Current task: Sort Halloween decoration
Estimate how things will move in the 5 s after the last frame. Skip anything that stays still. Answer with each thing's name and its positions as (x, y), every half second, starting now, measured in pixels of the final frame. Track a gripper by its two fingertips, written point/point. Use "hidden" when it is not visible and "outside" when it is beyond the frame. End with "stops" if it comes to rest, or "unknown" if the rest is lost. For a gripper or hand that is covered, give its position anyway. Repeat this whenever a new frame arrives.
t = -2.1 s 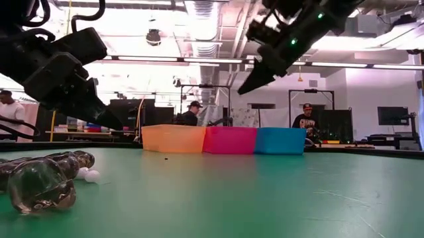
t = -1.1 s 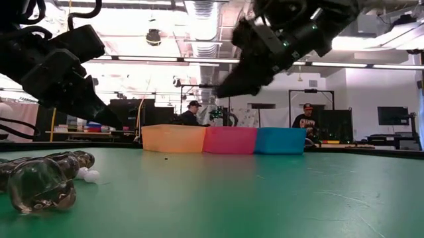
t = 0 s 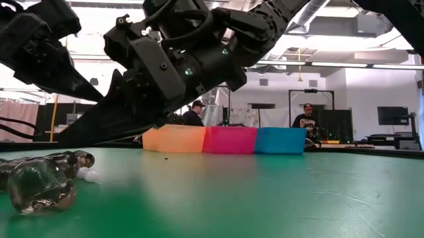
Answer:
smoky translucent plastic skull: (82, 160) (90, 160) (97, 151) (127, 116) (168, 106) hidden hidden hidden hidden hidden hidden
smoky translucent plastic skull: (65, 162) (56, 159) (56, 159) (56, 159) (56, 159) (56, 159) (56, 159) (58, 159) (61, 158) stops
robot's left gripper: (103, 99)/(103, 99) (100, 98)/(100, 98) (100, 98)/(100, 98) (100, 95)/(100, 95) (103, 79)/(103, 79) (101, 82)/(101, 82) (98, 77)/(98, 77) (97, 76)/(97, 76) (96, 78)/(96, 78) stops
robot's right gripper: (63, 129)/(69, 135) (73, 167)/(80, 168) (84, 161)/(87, 162) (119, 110)/(122, 112) (165, 108)/(168, 109) (145, 84)/(148, 95) (63, 46)/(73, 63) (35, 124)/(52, 134) (57, 149)/(71, 152) (41, 115)/(55, 126) (43, 112)/(56, 118)

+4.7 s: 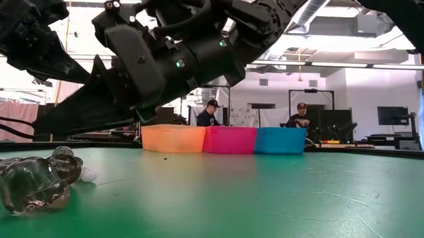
smoky translucent plastic skull: (63, 157) (63, 157) (61, 158) (60, 158) (61, 158) (97, 112) (153, 95) hidden hidden hidden hidden
robot's left gripper: (96, 80)/(96, 80) (97, 78)/(97, 78) (98, 77)/(98, 77) (97, 79)/(97, 79) (96, 80)/(96, 80) (96, 81)/(96, 81) (96, 81)/(96, 81) (95, 82)/(95, 82) (95, 78)/(95, 78) (96, 61)/(96, 61) (95, 64)/(95, 64)
robot's right gripper: (41, 116)/(56, 123) (39, 111)/(53, 117) (44, 121)/(57, 125) (44, 156)/(58, 156) (52, 158)/(57, 158) (86, 111)/(90, 114) (150, 93)/(154, 94) (154, 93)/(160, 99) (83, 64)/(91, 73) (19, 105)/(35, 110) (29, 166)/(44, 165)

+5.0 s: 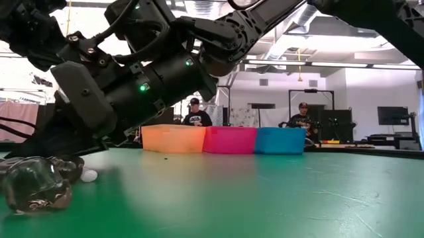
small white plastic bone: hidden (81, 163) (81, 163) (81, 163) (81, 163) (81, 163) (81, 163) (81, 163) (80, 163) (101, 157) (119, 151)
robot's left gripper: (95, 64)/(95, 64) (93, 68)/(93, 68) (93, 68)/(93, 68) (94, 67)/(94, 67) (93, 69)/(93, 69) (93, 70)/(93, 70) (94, 69)/(94, 69) (94, 69)/(94, 69) (93, 70)/(93, 70) stops
robot's right gripper: (29, 166)/(44, 165) (60, 174)/(65, 175) (70, 94)/(72, 100) (58, 110)/(62, 112) (57, 138)/(61, 138) (47, 109)/(51, 110) (67, 116)/(73, 121) (59, 135)/(68, 136) (63, 186)/(69, 182) (75, 162)/(75, 162) (152, 98)/(152, 98)

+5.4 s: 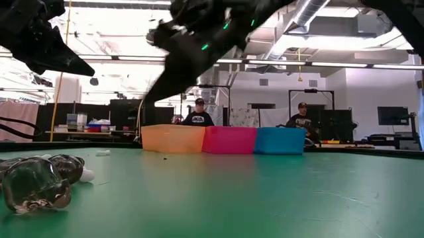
small white plastic bone: (103, 153) (88, 151) (81, 151) (87, 151) (96, 153) (101, 155) (105, 155) (102, 155) (102, 155) (105, 154) (124, 134)
robot's left gripper: (94, 70)/(94, 70) (79, 97)/(79, 97) (76, 125)/(76, 125) (81, 141)/(81, 141) (116, 142)/(116, 142) (124, 80)/(124, 80) (109, 16)/(109, 16) (103, 9)/(103, 9) (102, 14)/(102, 14) stops
robot's right gripper: (149, 95)/(150, 97) (112, 114)/(116, 120) (143, 5)/(143, 12) outside outside (157, 25)/(157, 28) (104, 102)/(113, 106) (90, 139)/(113, 140) (101, 165)/(117, 163) (110, 169)/(113, 169) (110, 123)/(112, 124)

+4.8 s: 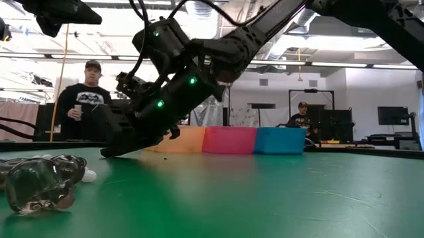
small white plastic bone: (108, 153) (148, 104) (246, 98) (266, 113) hidden hidden hidden hidden hidden hidden hidden
small white plastic bone: (42, 158) (42, 158) (42, 158) (42, 158) (42, 158) (43, 158) (46, 159) (52, 158) (58, 158) (61, 157) hidden
robot's left gripper: (102, 15)/(102, 15) (98, 13)/(98, 13) (94, 20)/(94, 20) (94, 19)/(94, 19) (88, 32)/(88, 32) (57, 123)/(57, 123) (50, 163)/(50, 163) (100, 104)/(100, 104) (82, 52)/(82, 52) (73, 49)/(73, 49) (76, 47)/(76, 47)
robot's right gripper: (108, 153)/(111, 153) (143, 104)/(145, 104) (239, 98)/(240, 98) (262, 114)/(268, 114) (226, 79)/(231, 87) (221, 67)/(224, 74) (221, 67)/(224, 74) (213, 46)/(215, 55) (142, 64)/(148, 73) (47, 114)/(70, 121) (51, 156)/(72, 156)

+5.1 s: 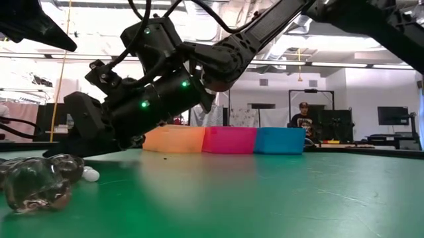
small white plastic bone: hidden hidden hidden hidden (79, 154) (94, 155) (141, 162) (185, 172) (199, 177) (213, 183) (214, 184)
robot's left gripper: (76, 47)/(76, 47) (75, 48)/(75, 48) (75, 49)/(75, 49) (73, 46)/(73, 46) (77, 121)/(77, 121) (80, 155)/(80, 155) (126, 140)/(126, 140) (133, 62)/(133, 62) (128, 47)/(128, 47) (127, 50)/(127, 50) (126, 51)/(126, 51)
robot's right gripper: (56, 164)/(73, 163) (67, 167)/(67, 167) (91, 126)/(91, 126) (182, 98)/(182, 98) (191, 86)/(191, 86) (198, 23)/(199, 25) (200, 11)/(200, 13) (227, 46)/(226, 48) (191, 196)/(193, 187) outside/(217, 233) (206, 197)/(206, 196)

